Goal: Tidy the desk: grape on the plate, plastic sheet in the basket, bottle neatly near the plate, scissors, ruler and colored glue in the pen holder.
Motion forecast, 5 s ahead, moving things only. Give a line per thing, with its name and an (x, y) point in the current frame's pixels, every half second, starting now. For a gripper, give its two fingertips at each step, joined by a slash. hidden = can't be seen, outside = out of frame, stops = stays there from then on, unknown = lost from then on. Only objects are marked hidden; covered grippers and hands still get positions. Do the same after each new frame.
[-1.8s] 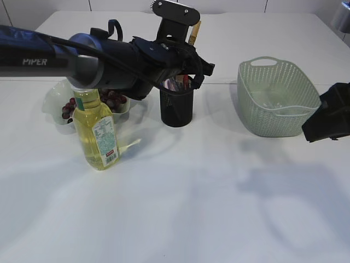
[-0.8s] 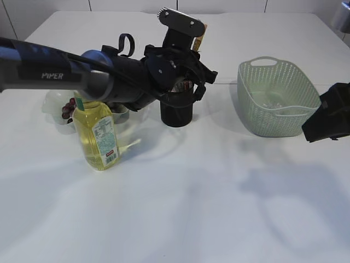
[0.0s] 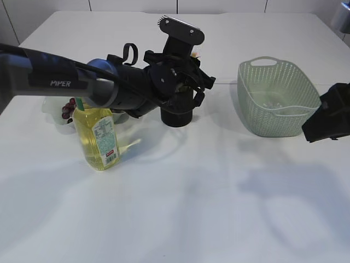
gold glitter glue pen: (189, 79) hidden hidden (188, 91) stops
robot's left gripper: (192, 60)/(200, 63) (191, 62)/(200, 65) (199, 39)/(209, 44) (181, 44)/(192, 48) (169, 45)/(180, 50) (109, 19)/(122, 24) (86, 4)/(99, 8) outside outside outside (127, 7)/(138, 6)
robot's right gripper: (308, 135)/(328, 133) (308, 135)/(328, 133) (307, 135)/(327, 133) (307, 136)/(328, 133) (309, 140)/(329, 138) (309, 141)/(329, 139) (309, 141)/(329, 139) (309, 141)/(329, 139) (309, 140)/(329, 138) (307, 133)/(328, 132) (318, 102)/(340, 103)

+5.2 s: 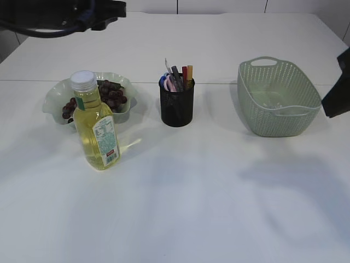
robot's left gripper: (103, 12)/(114, 12) (48, 13)/(60, 12) (13, 32)/(27, 32) outside outside outside outside outside outside outside outside
robot's right gripper: (330, 112)/outside outside outside stops

